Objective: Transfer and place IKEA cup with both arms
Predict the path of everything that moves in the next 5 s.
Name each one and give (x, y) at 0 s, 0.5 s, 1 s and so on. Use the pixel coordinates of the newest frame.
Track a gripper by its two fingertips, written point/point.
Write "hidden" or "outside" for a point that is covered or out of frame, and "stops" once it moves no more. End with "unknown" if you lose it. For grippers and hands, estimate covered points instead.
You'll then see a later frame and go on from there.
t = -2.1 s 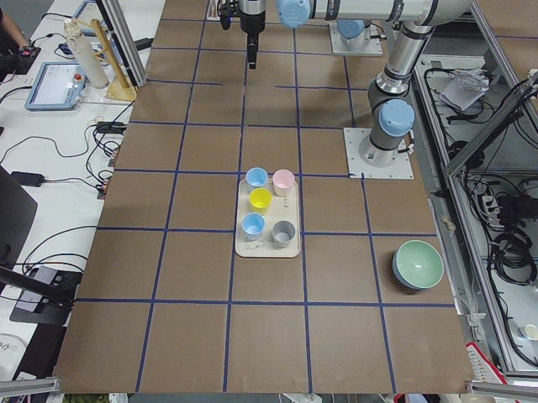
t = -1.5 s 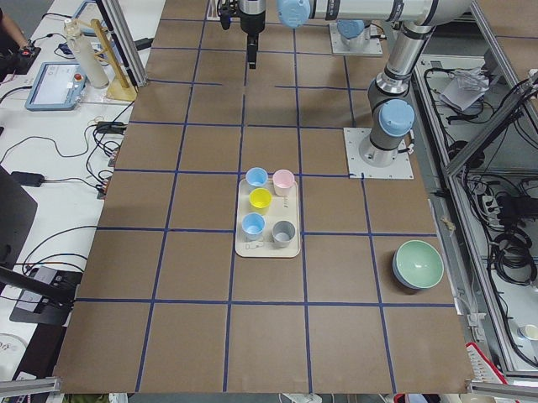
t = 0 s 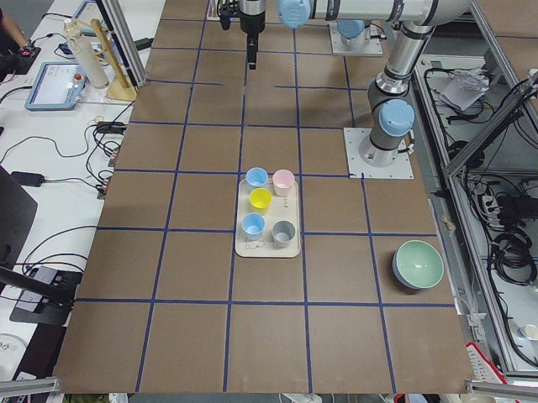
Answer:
robot's left gripper: (253, 69)/(254, 52) (253, 69)/(254, 52) (253, 69)/(254, 52) (253, 69)/(254, 52) (250, 73)/(253, 53) (254, 83)/(258, 59) (256, 97)/(261, 71) (256, 94)/(259, 69) (250, 61)/(253, 35) (244, 28)/outside outside
robot's right gripper: outside outside outside outside outside outside outside (252, 5)/(253, 7) outside/(252, 6) outside/(245, 1) outside/(247, 4)

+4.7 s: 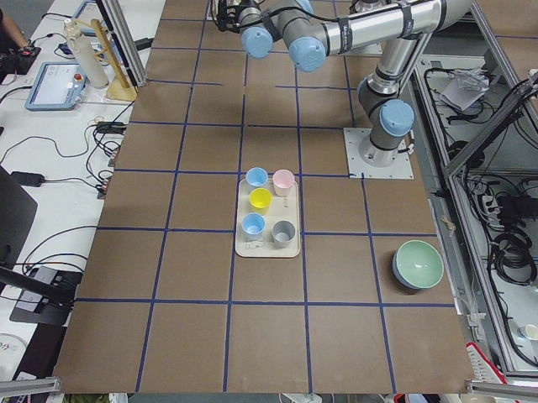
cream plastic cup: hidden hidden hidden hidden hidden hidden hidden (254, 88) (260, 114) (268, 148) (274, 171)
robot's left gripper: (243, 14)/outside outside outside outside outside outside (251, 1)/(251, 0) (253, 57)/(253, 56) (263, 106)/(263, 106) (276, 144)/(276, 143) (281, 175)/(282, 174)
robot's right gripper: outside/(245, 4) outside/(248, 4) outside/(250, 4) outside/(250, 4) outside/(250, 4) outside/(250, 7) outside outside outside outside outside

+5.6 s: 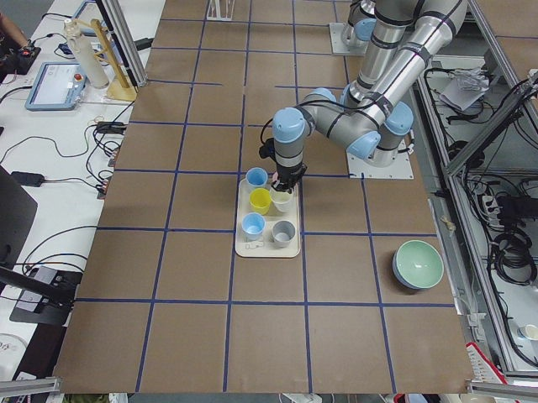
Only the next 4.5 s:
robot's left gripper: (290, 192)/(290, 191) (290, 196)/(291, 196) (290, 199)/(290, 198) (289, 201)/(291, 199) (283, 203)/(295, 193) (277, 194)/(290, 180) (271, 165)/(282, 148) (269, 125)/(278, 105) (271, 88)/(273, 71) (267, 70)/(267, 54)

